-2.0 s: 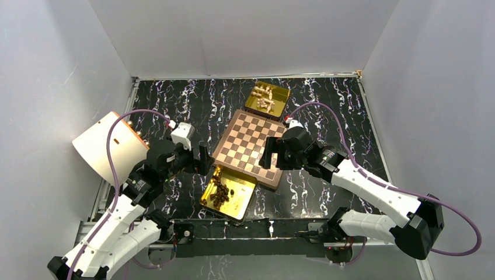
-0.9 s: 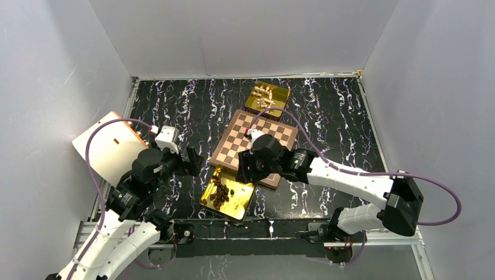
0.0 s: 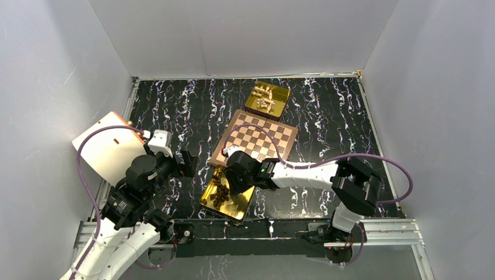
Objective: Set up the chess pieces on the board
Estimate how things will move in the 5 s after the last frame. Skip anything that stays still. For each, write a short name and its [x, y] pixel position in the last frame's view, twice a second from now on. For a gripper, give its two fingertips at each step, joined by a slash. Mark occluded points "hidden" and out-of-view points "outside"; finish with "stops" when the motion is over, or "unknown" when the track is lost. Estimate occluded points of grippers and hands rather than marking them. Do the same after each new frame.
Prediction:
dark chess piece: [232, 192] [232, 192] [232, 192] [232, 192] [232, 192] [232, 192] hidden hidden [262, 170] stops
robot's right gripper: [231, 190]/[236, 186] [229, 192]/[233, 189] [232, 186]/[233, 185] [228, 183]/[232, 180] [229, 188]/[233, 185] [231, 188]/[232, 188] [235, 177]/[236, 177] [259, 160]/[260, 160] [262, 168]/[263, 167] stops

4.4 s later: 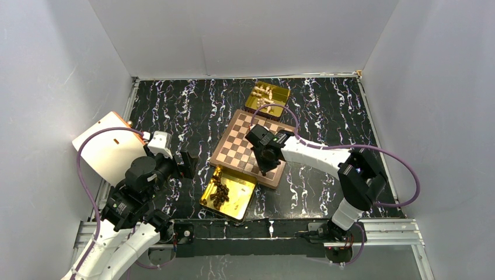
dark chess piece: [222, 190] [222, 190] [222, 190] [222, 190] [222, 190] [222, 190] [222, 190] [222, 190] hidden hidden [274, 166]
robot's right gripper: [264, 171]/[265, 170] [263, 170]/[264, 170] [262, 170]/[264, 170] [261, 172]/[267, 170] [254, 165]/[259, 164] [231, 183]/[236, 181] [220, 186]/[225, 183] [222, 187]/[224, 186] [224, 177]/[225, 176] [258, 159]/[259, 159] [275, 162]/[276, 161]

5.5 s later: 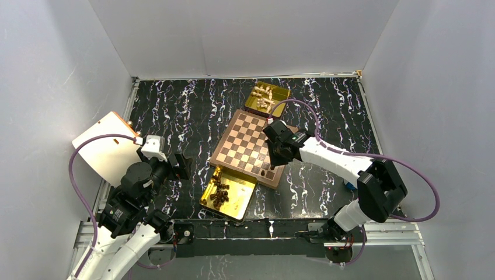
robot's right gripper: [273, 164]/[274, 164] [274, 166]/[275, 165] [273, 166]/[276, 165] [269, 160]/[276, 159] [259, 161]/[264, 160] [236, 178]/[241, 177] [222, 191]/[227, 189] [217, 194]/[222, 193] [215, 194]/[220, 193] [216, 192]/[218, 192] [219, 189]/[219, 189]

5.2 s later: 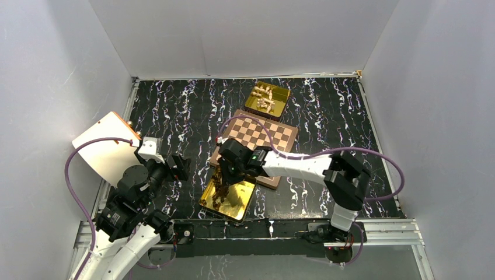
robot's right gripper: [224, 184]/[224, 184] [240, 164]/[241, 164] [273, 149]/[274, 149] [280, 150]/[280, 150] [278, 154]/[279, 154] [278, 157]/[278, 157] [277, 157]/[278, 157] [276, 158]/[280, 158] [267, 150]/[272, 150] [237, 175]/[242, 173] [224, 186]/[229, 184]

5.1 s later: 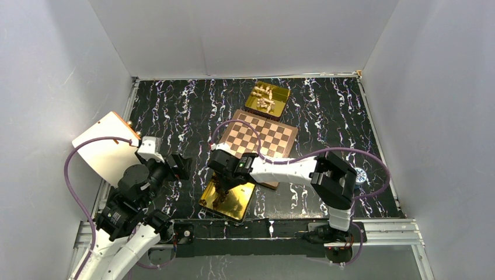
dark chess piece: [224, 193] [224, 193] [224, 193] hidden hidden hidden [265, 163] stops
robot's right gripper: [223, 186]/[228, 184] [223, 190]/[227, 188] [227, 191]/[229, 190] [229, 187]/[230, 186] [241, 162]/[243, 161] [259, 156]/[261, 155] [265, 160]/[267, 160] stops

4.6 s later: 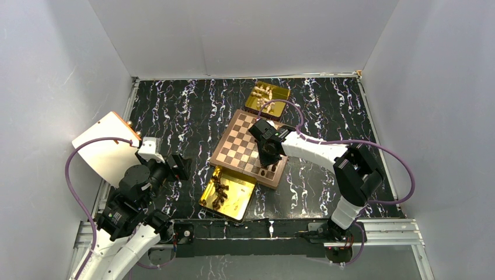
robot's left gripper: [168, 155]/[192, 156] [168, 155]/[192, 156] [168, 155]/[192, 156] [168, 155]/[192, 156] [170, 155]/[193, 157] [169, 155]/[193, 157] [169, 155]/[192, 157] [169, 155]/[192, 157] [169, 155]/[193, 157] [170, 155]/[193, 157] [192, 156]/[205, 155]
robot's right gripper: [264, 164]/[267, 163] [265, 164]/[268, 164] [265, 165]/[269, 164] [264, 161]/[268, 160] [243, 169]/[247, 168] [226, 183]/[231, 180] [224, 183]/[229, 180] [225, 185]/[229, 182] [225, 189]/[229, 185] [228, 187]/[228, 186] [226, 173]/[227, 172]

